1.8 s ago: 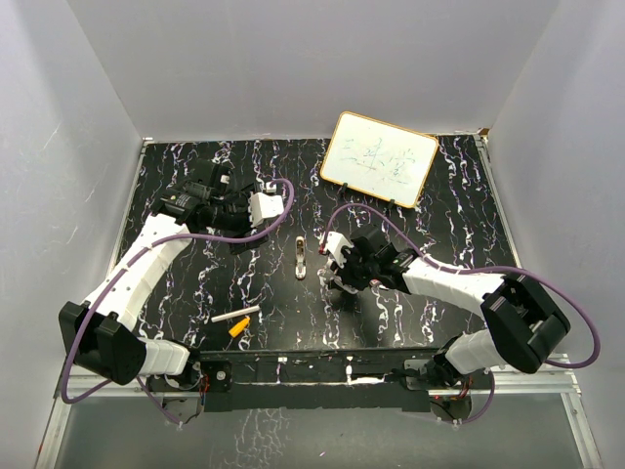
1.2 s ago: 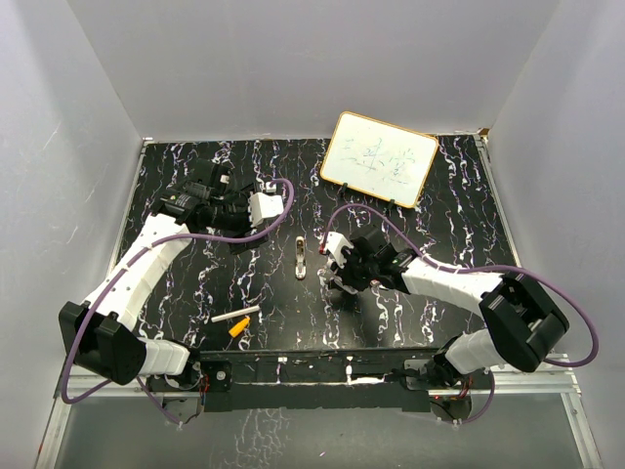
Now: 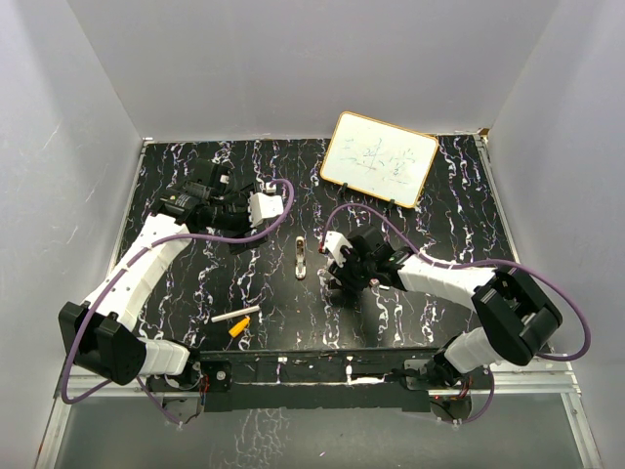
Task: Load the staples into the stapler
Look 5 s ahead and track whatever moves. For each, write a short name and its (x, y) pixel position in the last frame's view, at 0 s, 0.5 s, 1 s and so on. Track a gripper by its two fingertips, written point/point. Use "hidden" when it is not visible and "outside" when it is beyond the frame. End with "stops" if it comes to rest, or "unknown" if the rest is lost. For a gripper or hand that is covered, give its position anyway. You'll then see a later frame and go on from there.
silver staple strip: (384, 287) hidden hidden hidden hidden hidden hidden hidden hidden hidden (331, 191)
robot's left gripper: (255, 216)/(260, 245) (254, 219)/(259, 248) (257, 216)/(266, 245) (258, 214)/(269, 243) (258, 214)/(269, 243) (257, 214)/(269, 243) (257, 214)/(269, 242) (257, 214)/(268, 242) (256, 213)/(270, 244) (259, 190)/(279, 215) (289, 154)/(302, 161)
robot's right gripper: (343, 284)/(348, 275) (342, 281)/(347, 272) (385, 274)/(392, 261) (389, 297)/(395, 281) (386, 293)/(390, 281) (384, 289)/(386, 283) (384, 289)/(387, 281) (386, 290)/(388, 282) (385, 289)/(386, 284) (371, 269)/(372, 265) (332, 189)/(334, 187)

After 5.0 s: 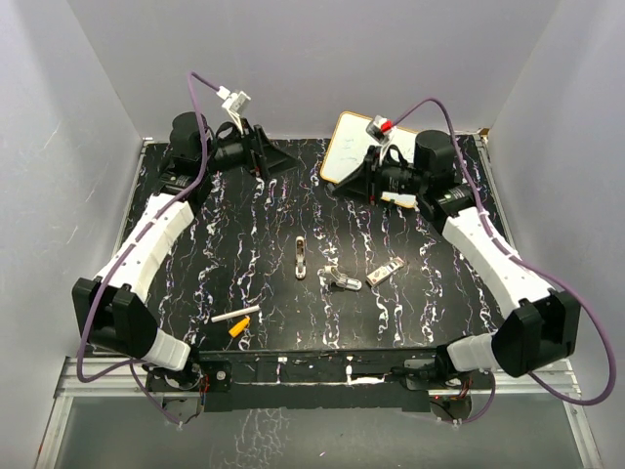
silver staple strip: (331, 191) (318, 178) (316, 176) (316, 176) (316, 176) (316, 175) (316, 175) (296, 189) hidden hidden hidden
robot's left gripper: (288, 154)/(301, 162) (307, 163)/(310, 163) (315, 165)/(316, 166) (316, 168)/(318, 169) (318, 168)/(319, 169) (318, 168)/(319, 169) (319, 169)/(320, 169) (291, 183)/(294, 185) (270, 202)/(273, 204) stops
robot's right gripper: (332, 190)/(334, 187) (320, 176)/(320, 174) (318, 175)/(318, 174) (318, 176)/(318, 175) (318, 176)/(318, 175) (318, 176)/(318, 175) (317, 178)/(319, 175) (321, 190)/(332, 177) (300, 236)/(311, 220) (285, 235)/(295, 221) (294, 236)/(303, 226)

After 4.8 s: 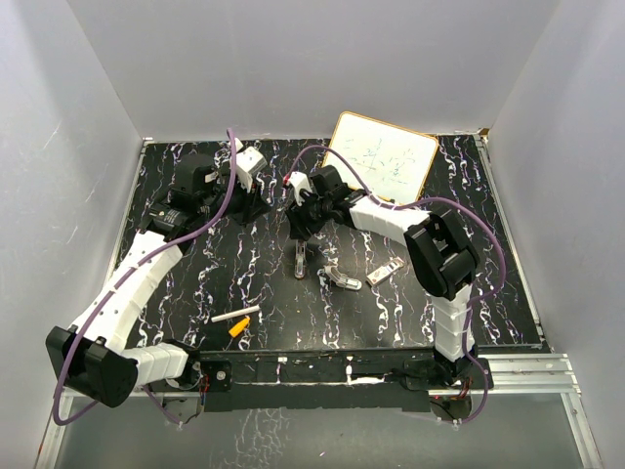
robot's left gripper: (268, 204)/(271, 207) (269, 205)/(272, 208) (280, 215)/(282, 218) (296, 235)/(298, 238) (305, 249)/(307, 252) (301, 252)/(303, 255) stops
robot's right gripper: (292, 236)/(301, 225) (298, 237)/(308, 227) (301, 240)/(312, 228) (307, 216)/(321, 203) (361, 204)/(377, 192) (373, 216)/(388, 204) stops

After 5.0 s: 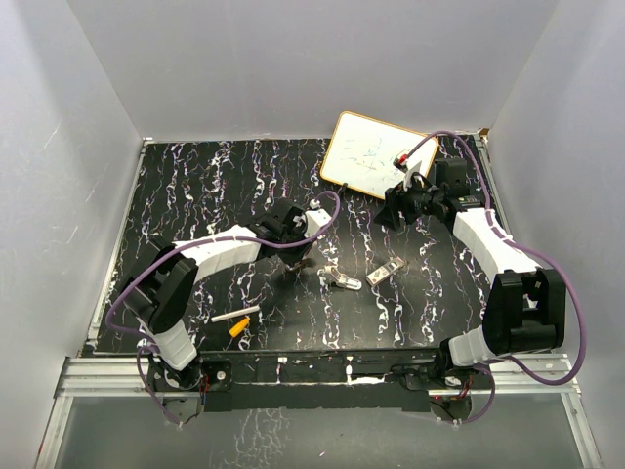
robot's left gripper: (299, 256)/(302, 258) (299, 256)/(302, 259) (299, 256)/(301, 259) (297, 259)/(300, 261) (297, 258)/(300, 263) (295, 257)/(301, 266) (275, 242)/(283, 256) (280, 261)/(282, 271) (283, 265)/(285, 271) (288, 266)/(289, 270) (290, 266)/(290, 268)
robot's right gripper: (375, 219)/(389, 207) (375, 219)/(390, 207) (375, 219)/(390, 207) (375, 219)/(390, 207) (375, 219)/(390, 207) (375, 219)/(390, 207) (342, 238)/(351, 224) (315, 253)/(323, 242) (308, 252)/(314, 244) (305, 250)/(309, 244) (303, 251)/(307, 245)

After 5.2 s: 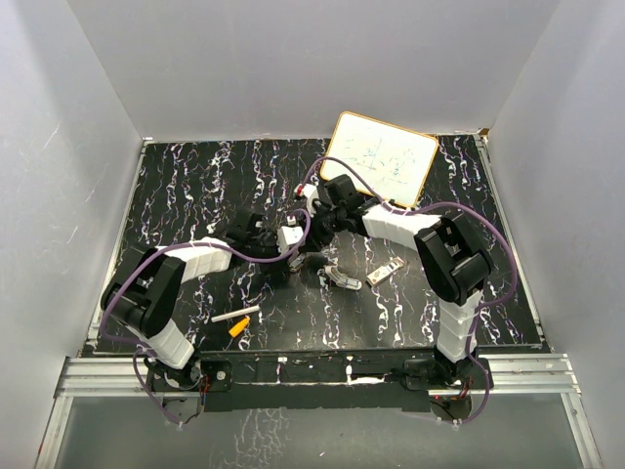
robot's left gripper: (290, 266)/(291, 268) (291, 264)/(292, 266) (287, 265)/(288, 267) (291, 267)/(292, 270) (292, 272)/(292, 274) (295, 269)/(295, 271) (294, 267)/(294, 269) (293, 252)/(294, 263) (304, 244)/(307, 250) (304, 257)/(305, 259) (307, 250)/(310, 259)
robot's right gripper: (298, 250)/(303, 244) (299, 253)/(305, 244) (299, 256)/(309, 243) (296, 248)/(305, 235) (301, 245)/(308, 236) (301, 248)/(304, 243) (301, 257)/(304, 253) (324, 232)/(328, 227) (354, 232)/(359, 227) (359, 240)/(364, 235) (363, 246)/(370, 234)

